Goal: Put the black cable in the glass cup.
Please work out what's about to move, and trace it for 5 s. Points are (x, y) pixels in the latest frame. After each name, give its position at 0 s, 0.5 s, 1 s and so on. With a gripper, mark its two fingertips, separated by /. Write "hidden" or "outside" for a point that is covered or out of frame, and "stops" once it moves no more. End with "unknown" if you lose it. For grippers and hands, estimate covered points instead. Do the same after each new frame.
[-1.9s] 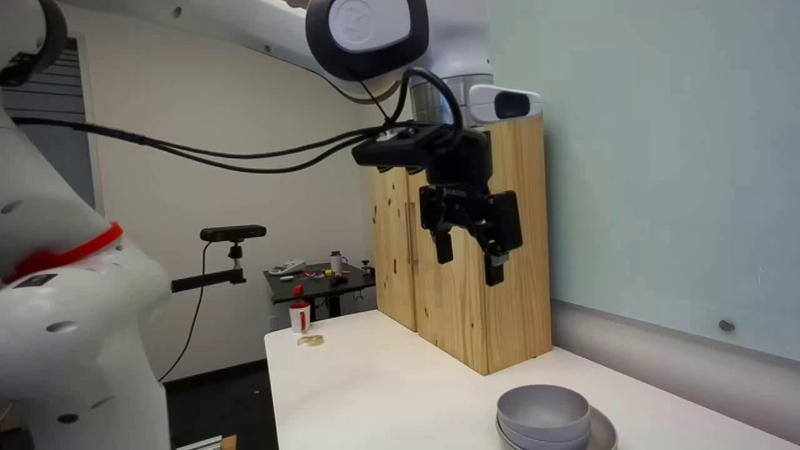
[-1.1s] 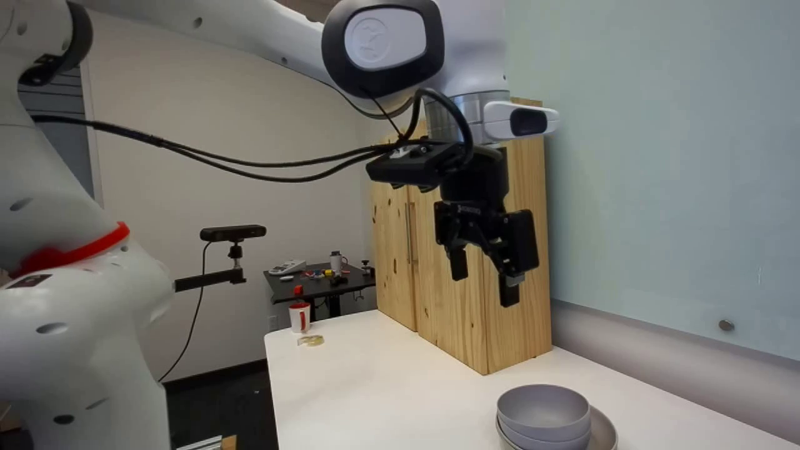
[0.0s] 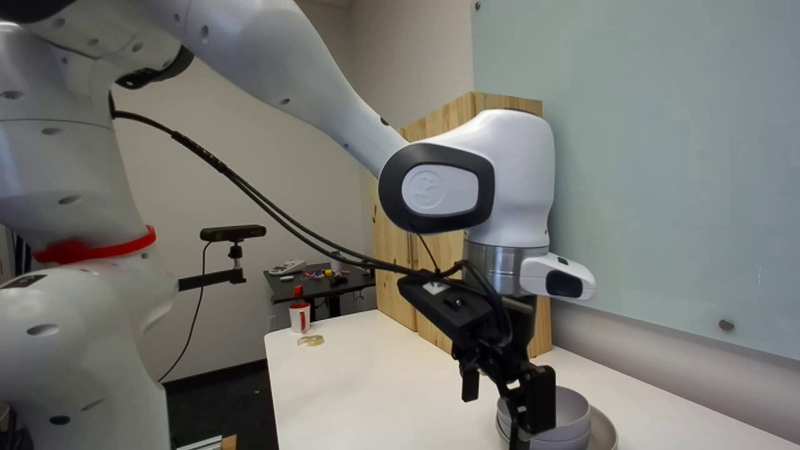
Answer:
gripper: outside/(473, 402) outside/(474, 426) outside outside outside outside outside outside outside outside outside

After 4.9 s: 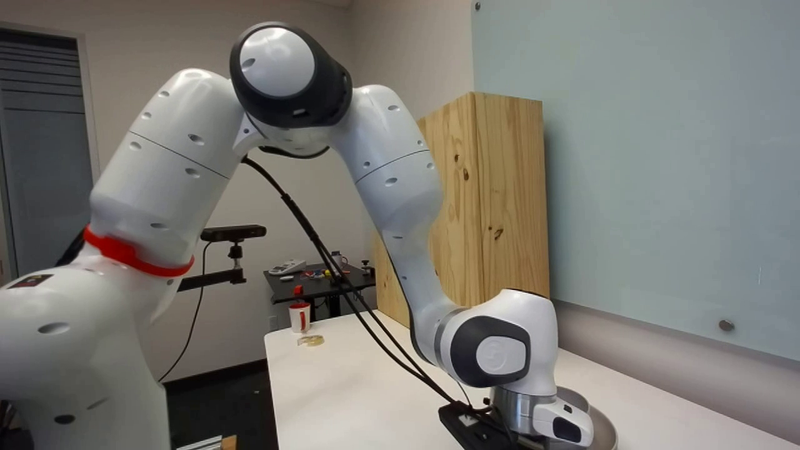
black coiled cable: hidden hidden (580, 442) (640, 408) (665, 401) (697, 414) (688, 420) (661, 423) (644, 426) (637, 423) (651, 425)
gripper: outside outside outside (628, 415)/(614, 410) (676, 404)/(661, 402) outside outside outside outside outside outside

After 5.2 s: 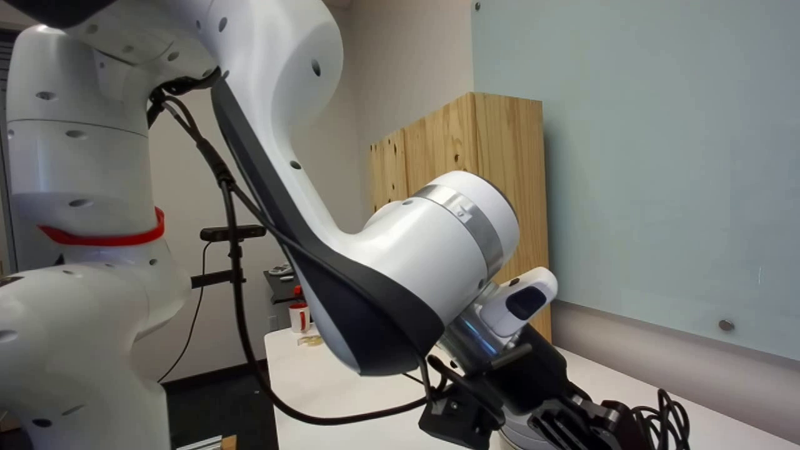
black coiled cable: (661, 427) (709, 420) (718, 417) (696, 425) (709, 443) (707, 442) (685, 433) (703, 430) (691, 426) (672, 427) hidden

